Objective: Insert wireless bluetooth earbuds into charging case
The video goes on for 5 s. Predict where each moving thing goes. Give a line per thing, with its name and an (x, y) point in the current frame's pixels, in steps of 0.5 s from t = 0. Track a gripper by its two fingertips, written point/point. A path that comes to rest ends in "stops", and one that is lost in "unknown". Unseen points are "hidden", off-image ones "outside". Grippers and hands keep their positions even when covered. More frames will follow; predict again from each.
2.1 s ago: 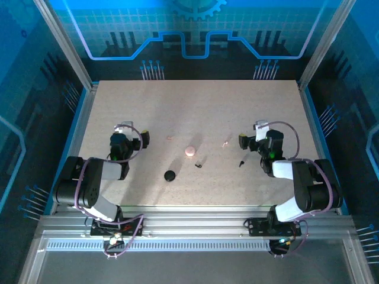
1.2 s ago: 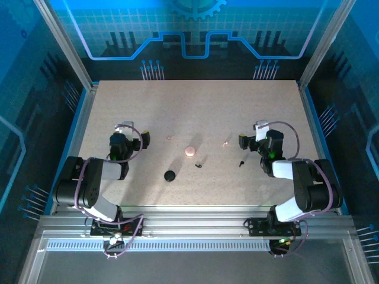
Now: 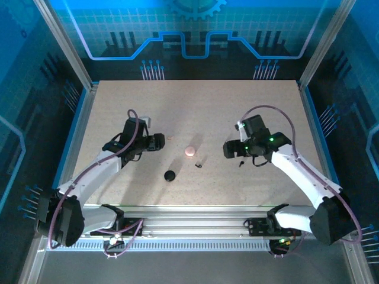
pink charging case: (190, 151) (190, 151) (190, 151) (190, 151) hidden hidden hidden hidden (191, 146) (187, 146) (184, 146)
robot's left gripper: (145, 140)/(160, 140) (133, 149)/(149, 145) (135, 152)/(150, 146) (134, 153)/(150, 147) (134, 152)/(149, 146) (134, 150)/(148, 145) (134, 150)/(148, 145) (150, 148)/(161, 149) (177, 150)/(185, 158) (183, 145)/(190, 154) (178, 140)/(186, 149)
robot's right gripper: (228, 150)/(247, 149) (201, 155)/(215, 150) (191, 155)/(204, 150) (189, 157)/(202, 153) (186, 158)/(198, 149) (187, 161)/(195, 149) (188, 155)/(193, 148) (192, 143)/(199, 138) (188, 141)/(195, 143) (183, 137)/(190, 140) (183, 138)/(190, 141)

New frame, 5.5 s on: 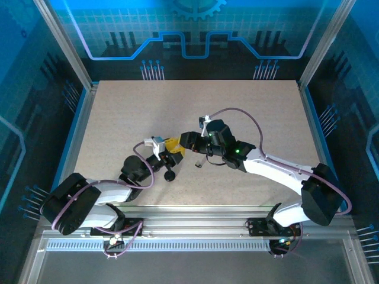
pink charging case: (180, 146) (182, 148) (184, 150) (186, 153) (189, 156) (191, 158) (192, 160) (190, 163) (187, 164) (185, 163) (184, 163)
robot's left gripper: (179, 140)/(185, 146) (181, 142)/(184, 146) (181, 146)/(183, 148) (183, 155)/(184, 157) (186, 157)/(186, 159) (186, 159)/(187, 161) (184, 154)/(187, 167) (185, 159)/(187, 172) (185, 160)/(188, 173) (186, 161)/(188, 171) (187, 163)/(188, 168)
robot's right gripper: (181, 138)/(188, 141) (181, 138)/(188, 141) (182, 138)/(193, 138) (200, 153)/(205, 139) (198, 165)/(197, 152) (195, 159)/(194, 155) (198, 157)/(198, 154) (196, 163)/(195, 161) (194, 164)/(194, 161) (192, 164)/(191, 162) (191, 164)/(190, 161)

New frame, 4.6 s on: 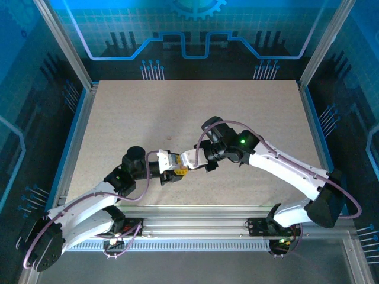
pink charging case: (184, 163) (184, 163) (184, 162) (184, 161) (184, 160) (184, 159) (174, 154) (156, 146) (148, 145) (143, 144) (141, 144)
robot's left gripper: (186, 161)/(188, 171) (186, 162)/(188, 169) (187, 162)/(188, 167) (187, 162)/(188, 166) (186, 161)/(187, 165) (186, 159)/(187, 163) (175, 153)/(177, 156) (158, 147)/(161, 150) (140, 142)/(144, 145) stops
robot's right gripper: (191, 164)/(190, 162) (191, 164)/(190, 161) (191, 163)/(190, 160) (191, 163)/(189, 154) (192, 155)/(191, 146) (192, 153)/(192, 142) (195, 142)/(199, 130) (183, 127)/(190, 122) (175, 141)/(178, 133) (175, 138)/(173, 132) (174, 141)/(171, 135)

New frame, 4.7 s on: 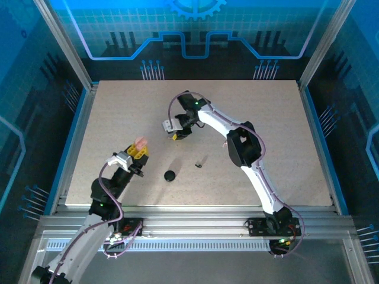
pink charging case: (140, 144) (141, 144) (141, 145) (142, 145) (142, 145) (142, 146) (143, 146) (143, 146) (143, 146) (144, 147) (150, 147)
robot's left gripper: (141, 144)/(145, 146) (141, 144)/(144, 146) (142, 145)/(146, 147) (143, 146)/(146, 148) (143, 146)/(146, 148) (143, 146)/(146, 148) (143, 146)/(147, 149) (143, 147)/(147, 149) (143, 147)/(147, 149) (143, 147)/(147, 149) (150, 149)/(153, 151)
robot's right gripper: (174, 138)/(172, 132) (173, 142)/(170, 136) (172, 141)/(170, 137) (176, 142)/(175, 139) (195, 150)/(194, 147) (204, 149)/(202, 144) (203, 152)/(200, 146) (202, 154)/(200, 148) (203, 156)/(201, 151) (202, 154)/(201, 151) (202, 150)/(201, 147)

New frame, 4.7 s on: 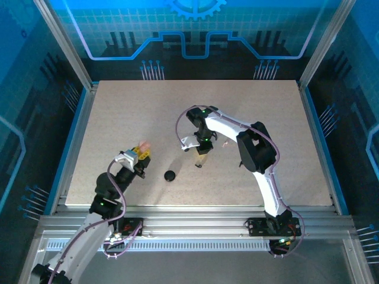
pink charging case: (144, 147) (153, 147) (162, 147) (170, 145) (176, 143) (179, 141) (178, 139) (177, 137) (176, 136) stops
pink earbud: hidden hidden hidden hidden (191, 135) (183, 131) (179, 133) (177, 133) (176, 132) stops
robot's left gripper: (144, 147)/(148, 149) (152, 147)/(156, 149) (163, 148)/(166, 150) (171, 145)/(174, 148) (179, 142)/(181, 145) (181, 141)/(183, 144) (180, 139)/(183, 142) (179, 137)/(182, 140) stops
robot's right gripper: (202, 153)/(201, 151) (201, 150)/(200, 148) (197, 150)/(197, 148) (196, 145)/(197, 143) (195, 133)/(196, 131) (186, 131)/(187, 129) (182, 133)/(184, 131) (181, 132)/(182, 131) (179, 131)/(180, 130) stops

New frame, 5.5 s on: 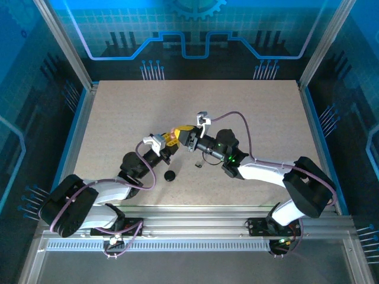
robot's right gripper: (177, 130)/(179, 129) (177, 130)/(179, 129) (178, 130)/(180, 129) (176, 126)/(178, 125) (176, 125)/(178, 124) (177, 123)/(179, 121) (178, 125)/(180, 124) (176, 127)/(177, 126) (177, 128)/(179, 127) (177, 129)/(181, 128) (182, 130)/(189, 126)

